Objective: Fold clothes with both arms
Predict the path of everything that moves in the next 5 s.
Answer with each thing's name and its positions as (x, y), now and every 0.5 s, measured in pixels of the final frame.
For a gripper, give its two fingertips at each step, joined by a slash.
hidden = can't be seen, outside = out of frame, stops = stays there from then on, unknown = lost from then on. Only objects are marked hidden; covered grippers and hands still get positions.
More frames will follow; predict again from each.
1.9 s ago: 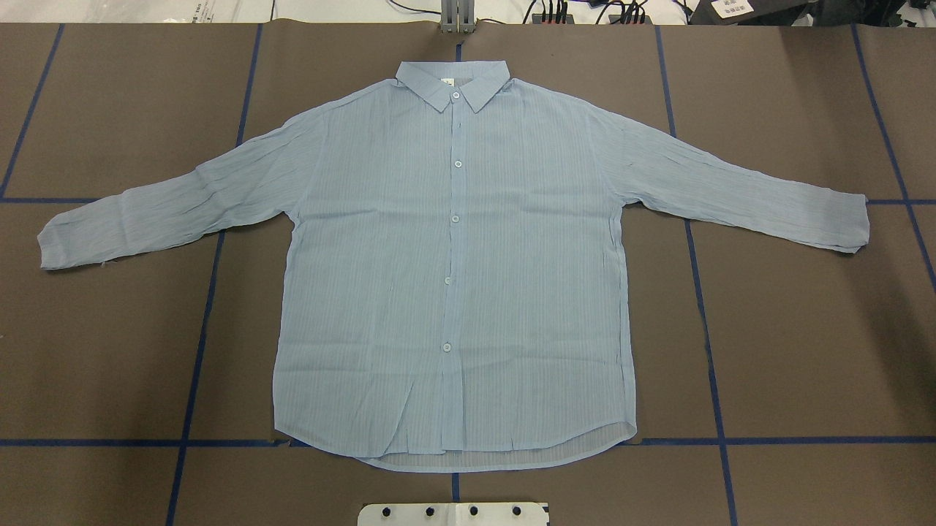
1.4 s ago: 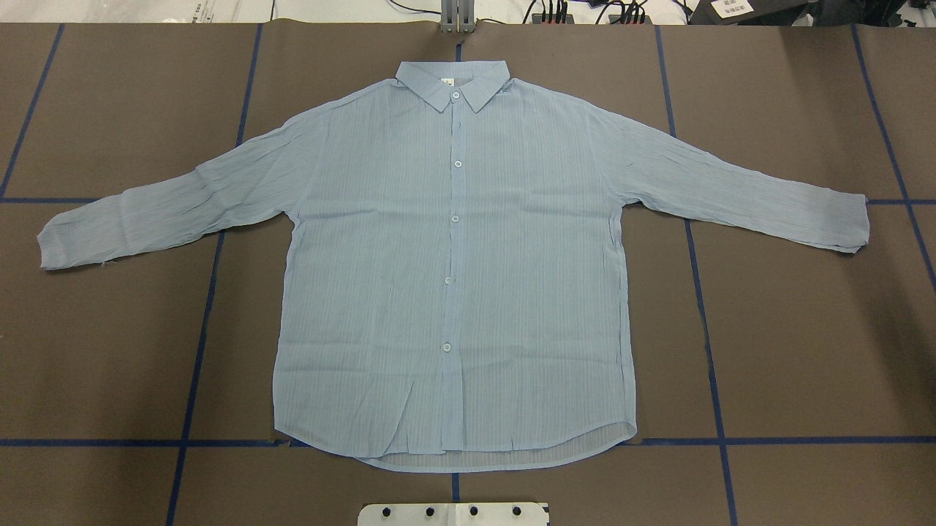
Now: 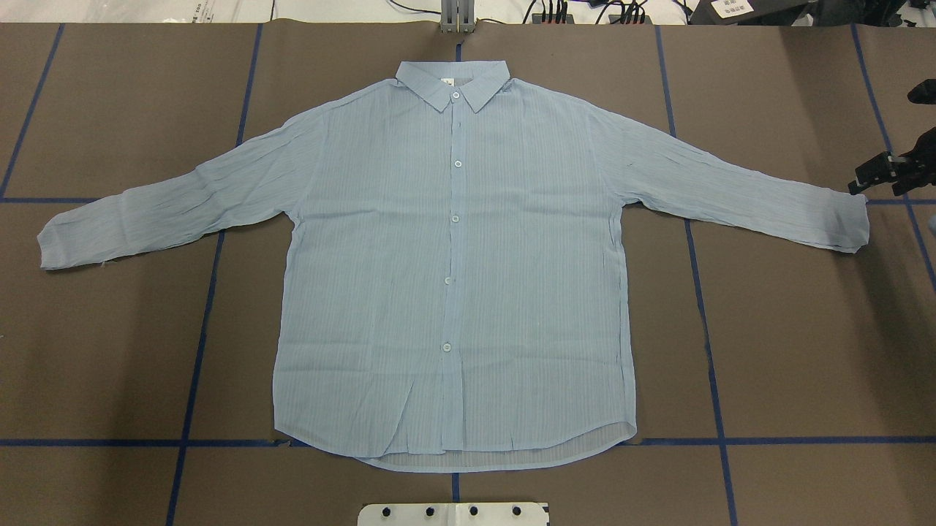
light blue button-up shirt: (453, 254) (453, 254) (453, 254) (453, 254) (453, 254) (448, 256) (437, 257) (429, 259) stops
robot's right gripper: (852, 189)/(894, 190) (850, 195)/(886, 197) (839, 193)/(875, 197) (844, 197)/(866, 200) (841, 191)/(841, 191) (740, 164)/(740, 164) (559, 133)/(560, 133) (426, 130)/(426, 130) (394, 145)/(395, 146) (377, 149)/(390, 164) (344, 140)/(380, 182)

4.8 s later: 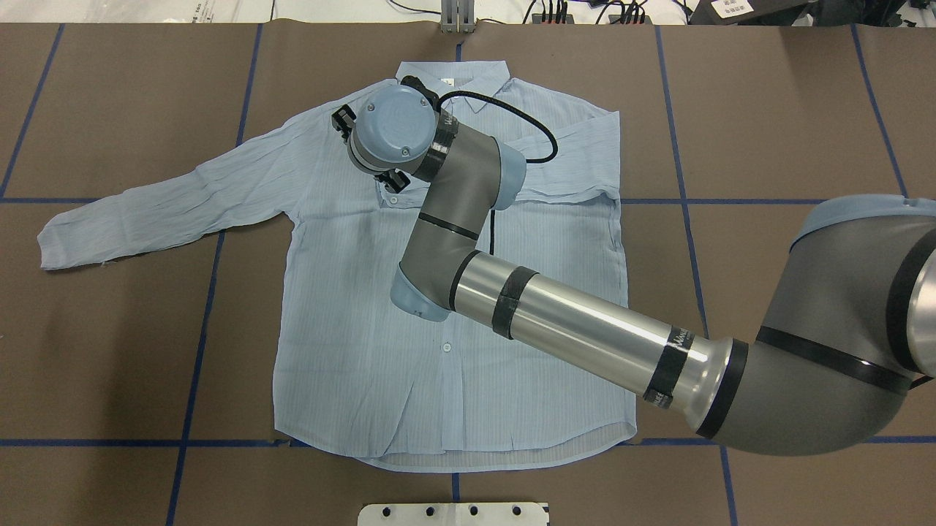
light blue button-up shirt: (429, 259) (429, 259) (429, 259) (429, 259) (429, 259) (429, 259) (429, 259) (429, 259) (433, 260) (444, 264) (455, 270)
robot's left gripper: outside outside outside/(38, 227) (22, 225)/(57, 227) (27, 228)/(57, 230) (35, 229)/(62, 231) (38, 232)/(61, 234) (46, 234)/(56, 234) (83, 213)/(83, 213) (287, 201)/(287, 201) (452, 163)/(452, 163)
robot's right gripper: (353, 143)/(379, 173) (350, 144)/(387, 188) (382, 163)/(420, 208) (403, 177)/(442, 223) (405, 183)/(444, 228) (419, 191)/(459, 236) (420, 191)/(459, 236) (419, 190)/(459, 236) (428, 186)/(468, 232) (493, 161)/(535, 203) (563, 167)/(606, 202)

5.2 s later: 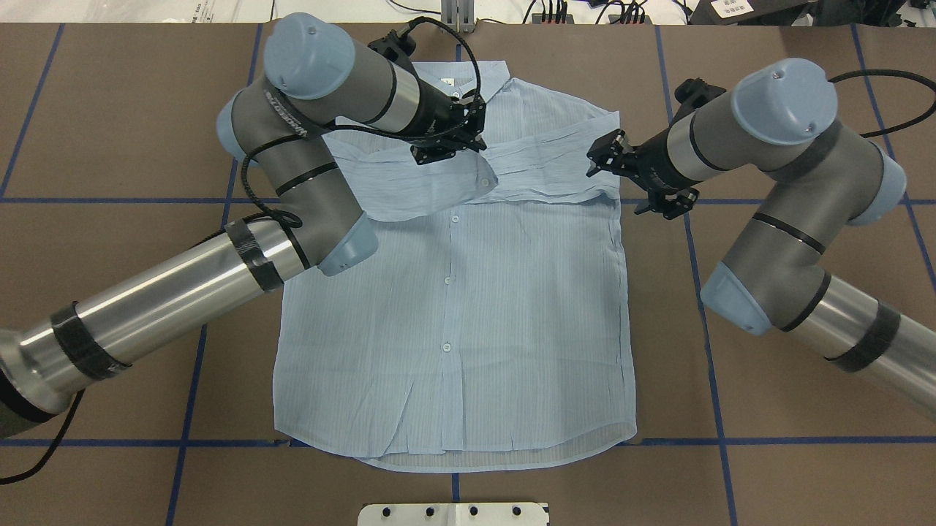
robot's left gripper: (483, 148)/(483, 148) (530, 180)/(537, 175) (542, 219)/(571, 196) (514, 246)/(555, 210) (465, 256)/(501, 225) (459, 258)/(495, 227) (458, 258)/(493, 227) (457, 257)/(492, 227) (456, 257)/(491, 227) (441, 264)/(475, 234) (367, 293)/(403, 267)
robot's right gripper: (595, 173)/(639, 207) (677, 180)/(725, 208) (693, 185)/(740, 213) (665, 242)/(714, 272) (628, 348)/(679, 381) (602, 412)/(656, 445) (600, 415)/(647, 442) (605, 407)/(648, 433) (615, 412)/(638, 426) (625, 416)/(625, 416) (623, 411)/(623, 411)

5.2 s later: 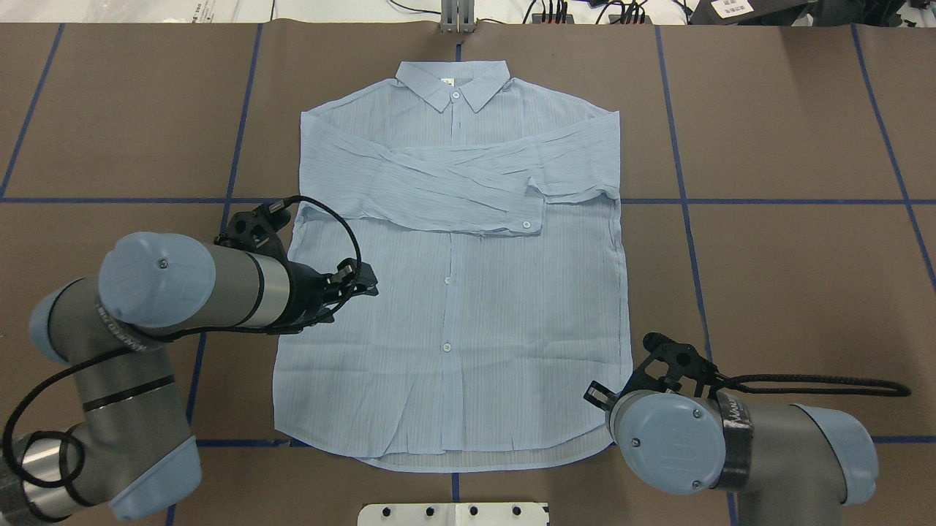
light blue button-up shirt: (456, 270) (456, 270) (456, 270) (456, 270) (456, 270) (456, 270) (456, 270) (456, 270) (456, 266) (457, 240) (458, 210)
robot's left gripper: (336, 312)/(375, 288) (270, 369)/(313, 349) (262, 409)/(302, 393) (266, 413)/(298, 401) (269, 414)/(295, 404) (272, 416)/(294, 407) (275, 418)/(292, 412) (283, 425)/(286, 424) (295, 422)/(296, 422) (323, 322)/(323, 322) (308, 220)/(308, 220)
robot's right gripper: (623, 410)/(623, 410) (622, 407)/(622, 407) (618, 405)/(619, 405) (619, 405)/(619, 405) (618, 405)/(618, 405) (618, 405)/(618, 405) (613, 404)/(614, 405) (610, 404)/(611, 404) (609, 383)/(610, 383) (612, 315)/(613, 315) (637, 248)/(637, 248)

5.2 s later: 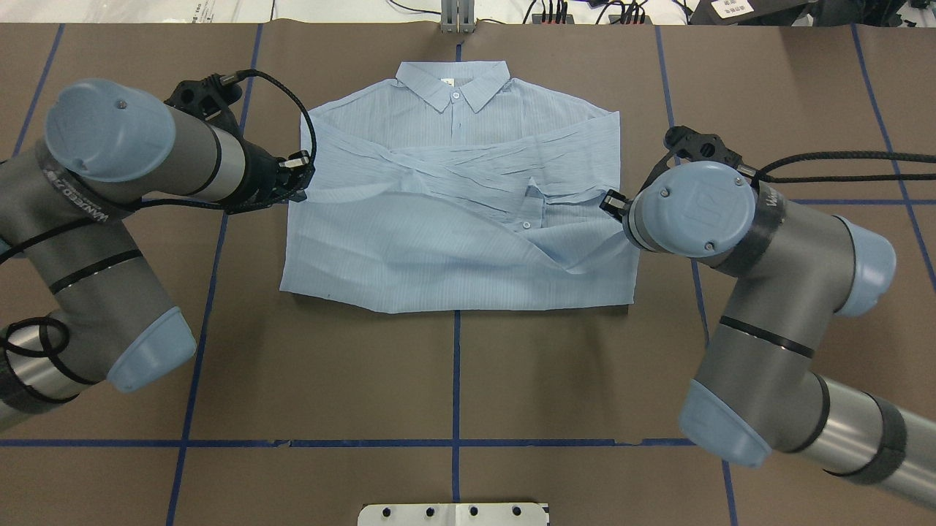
light blue button-up shirt: (458, 199) (456, 184) (455, 175) (455, 169) stops
robot's left gripper: (302, 194)/(302, 194) (296, 149)/(296, 149) (302, 116)/(302, 116) (302, 100)/(302, 100) (297, 104)/(298, 104) (301, 104)/(301, 104) (305, 101)/(305, 101) (293, 104)/(296, 103) stops
robot's right gripper: (638, 225)/(638, 225) (626, 166)/(626, 166) (623, 132)/(623, 132) (615, 120)/(615, 120) (608, 118)/(608, 118) (611, 117)/(611, 117) (615, 111)/(616, 111) (595, 99)/(614, 108) (588, 116)/(633, 140) (594, 201)/(636, 229) (611, 231)/(645, 258)

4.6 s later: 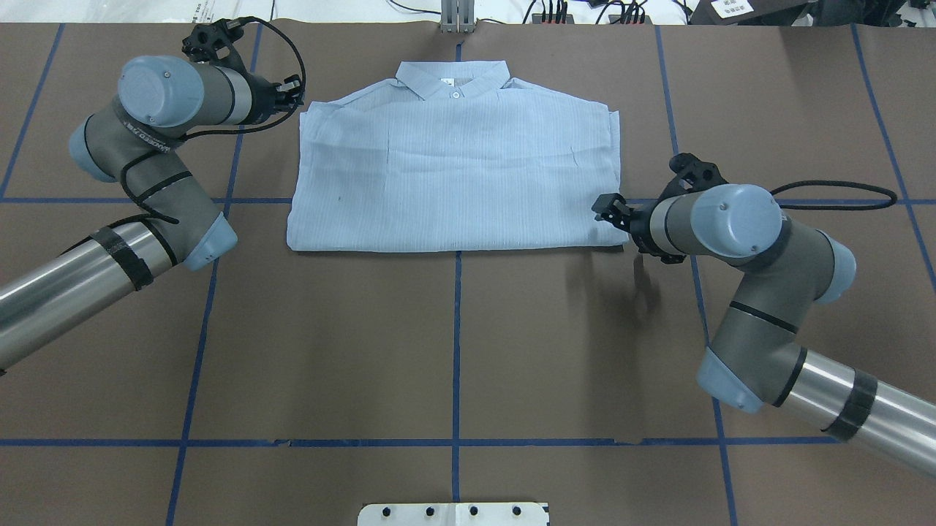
light blue button-up shirt: (455, 167) (455, 167) (455, 167) (481, 213) (508, 260) (537, 334) (545, 363) stops
robot's left gripper: (291, 105)/(302, 100) (287, 109)/(299, 105) (284, 112)/(295, 107) (284, 111)/(295, 106) (306, 112)/(317, 106) (329, 154)/(339, 147) (355, 219)/(367, 211) (358, 289)/(378, 275) (366, 325)/(390, 308) (359, 334)/(384, 317) (358, 335)/(380, 319)
robot's right gripper: (600, 215)/(640, 244) (610, 229)/(643, 257) (606, 223)/(618, 233) (614, 225)/(614, 225) (621, 317)/(621, 317) outside outside (594, 384)/(656, 427) (586, 296)/(645, 336) (578, 289)/(635, 327) (577, 292)/(633, 330)

